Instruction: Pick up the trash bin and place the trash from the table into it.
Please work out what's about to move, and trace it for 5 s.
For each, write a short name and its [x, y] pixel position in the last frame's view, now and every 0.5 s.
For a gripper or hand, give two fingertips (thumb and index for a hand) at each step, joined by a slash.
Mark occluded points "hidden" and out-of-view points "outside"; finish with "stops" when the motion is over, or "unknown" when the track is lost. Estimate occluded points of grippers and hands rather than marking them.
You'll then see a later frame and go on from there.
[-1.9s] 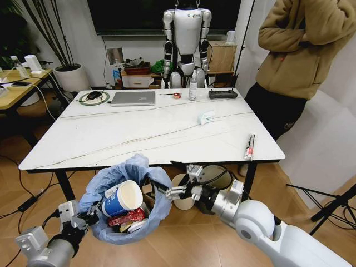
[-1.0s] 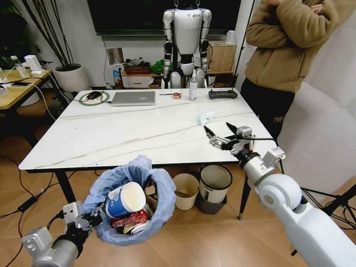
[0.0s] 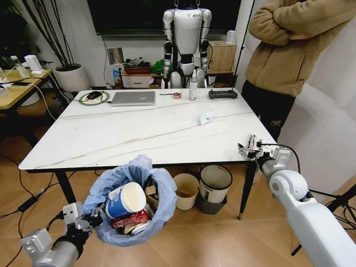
trash bin with blue liner: [130, 204] [129, 204] [129, 204] [129, 203] [128, 203] [127, 202] [126, 201] stops
long toothpaste box: [250, 147] [250, 147] [250, 147] [247, 145] [237, 142] [215, 136] [197, 136] [191, 154] [186, 167] [179, 171] [169, 157]
robot's left gripper: [104, 200]/[104, 200] [104, 200]/[104, 200] [103, 200]/[104, 200] [103, 200]/[104, 200] [104, 199]/[104, 199] [103, 198]/[103, 198] [101, 197]/[102, 197] [99, 197]/[99, 197] [95, 195]/[95, 195] [98, 194]/[98, 194] [100, 195]/[100, 195]
robot's right gripper: [259, 147]/[240, 145] [260, 151]/[242, 149] [257, 153]/[243, 152] [252, 154]/[248, 153] [247, 146]/[247, 146] [234, 134]/[233, 134] [212, 144]/[212, 144] [210, 157]/[210, 158] [211, 167]/[211, 167] [205, 174]/[205, 174] [194, 164]/[194, 165]

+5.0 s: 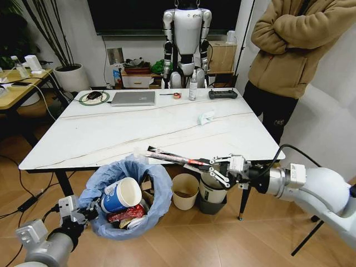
long toothpaste box: [169, 157] [145, 151] [140, 156] [121, 166] [118, 164] [111, 168] [110, 170] [113, 174] stops
robot's right gripper: [194, 164]/[194, 165] [168, 159]/[168, 159] [160, 163]/[160, 163] [146, 172]/[146, 172] [140, 171]/[140, 171] [136, 173]/[136, 173] [133, 177]/[133, 177] [135, 173]/[133, 177] [138, 166]/[132, 182] [161, 126]/[146, 145] [181, 111]/[163, 116]

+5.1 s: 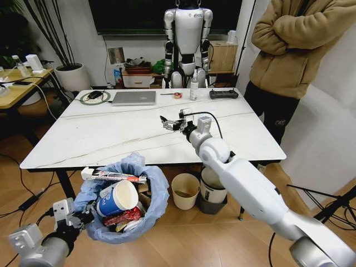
trash bin with blue liner: [121, 201] [119, 200] [116, 199] [116, 200] [115, 200] [115, 201] [114, 201] [114, 201] [115, 200] stops
long toothpaste box: [113, 176] [111, 176] [108, 175] [108, 176] [107, 177] [107, 177] [106, 178] [106, 178] [106, 177] [108, 177] [109, 176]
robot's left gripper: [95, 198]/[95, 198] [93, 197]/[93, 197] [90, 196]/[90, 196] [89, 197]/[89, 197] [88, 198]/[89, 198] [88, 199]/[88, 199] [87, 200]/[87, 199] [87, 199]/[87, 199] [88, 199]/[88, 199] [88, 199]/[88, 199] [90, 197]/[90, 197]
robot's right gripper: [180, 113]/[162, 116] [196, 115]/[179, 119] [203, 121]/[187, 123] [205, 121]/[189, 122] [206, 120]/[191, 121] [207, 120]/[192, 122] [208, 123]/[193, 124] [206, 123]/[194, 124] [202, 123]/[199, 123] [201, 123]/[201, 123] [196, 122]/[196, 122]

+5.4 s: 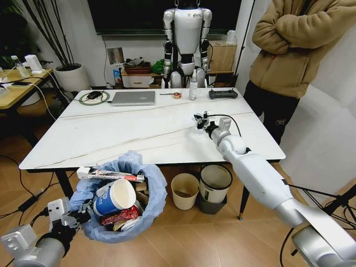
light blue face mask: [199, 120] [198, 118] [195, 108] [176, 107] [157, 123] [139, 143] [122, 164] [122, 168] stops
robot's right gripper: [196, 116]/[196, 116] [196, 113]/[195, 113] [194, 101]/[194, 101] [177, 91]/[177, 91] [147, 123]/[147, 123] [121, 147]/[121, 147] [118, 155]/[118, 155] [115, 165]/[115, 165] [118, 174]/[118, 174] [124, 179]/[124, 179] [118, 171]/[118, 171]

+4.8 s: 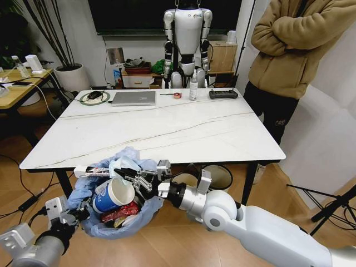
human hand on the left: outside [306, 36]/[311, 39] [312, 37]/[318, 40] [314, 39]/[320, 43] [313, 40]/[318, 46] [311, 41]/[316, 46] [310, 41]/[315, 47] [310, 41]/[315, 48] [310, 42]/[315, 48] [303, 45]/[307, 51] [287, 51]/[289, 59]
robot's right gripper: [119, 171]/[119, 171] [119, 169]/[119, 169] [118, 174]/[117, 174] [123, 173]/[123, 173] [123, 176]/[123, 176] [122, 174]/[122, 174] [122, 173]/[119, 176] [126, 167]/[113, 182] [133, 164]/[116, 185] [182, 134]/[164, 146] [260, 139]/[240, 141]

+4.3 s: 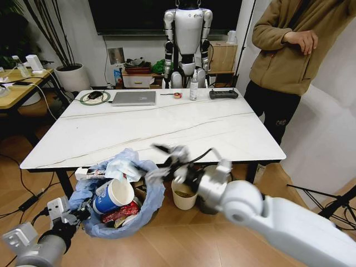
trash bin with blue liner: [117, 196] [117, 198] [117, 201] [119, 202] [121, 203] [121, 199] [122, 201] [123, 209] [123, 217] [122, 224] [119, 228]
long toothpaste box: [108, 175] [109, 177] [109, 179] [110, 181] [111, 184] [110, 181] [111, 184] [112, 193] [113, 202] [112, 208] [109, 212]
light blue face mask: [123, 171] [124, 173] [125, 176] [126, 177] [126, 178] [125, 175] [126, 177] [126, 185] [125, 194] [124, 201] [122, 205]
human hand on the left: [310, 42]/[315, 48] [294, 48]/[296, 56] [278, 54]/[278, 63] [263, 64]/[262, 72] [249, 75]/[247, 81] [247, 77]/[245, 83] [248, 76]/[246, 82] [249, 73]/[247, 79] [249, 71]/[247, 77] [250, 67]/[248, 74] [251, 64]/[249, 71]
robot's left gripper: [91, 196]/[91, 196] [92, 198]/[92, 197] [92, 198]/[93, 197] [92, 202]/[92, 202] [95, 203]/[96, 203] [96, 200]/[97, 200] [99, 203]/[99, 203] [101, 213]/[101, 213] [102, 220]/[102, 220] [100, 228]/[100, 228] [99, 230]/[99, 230]
robot's right gripper: [149, 149]/[131, 167] [233, 132]/[214, 137] [287, 148]/[265, 150] stops

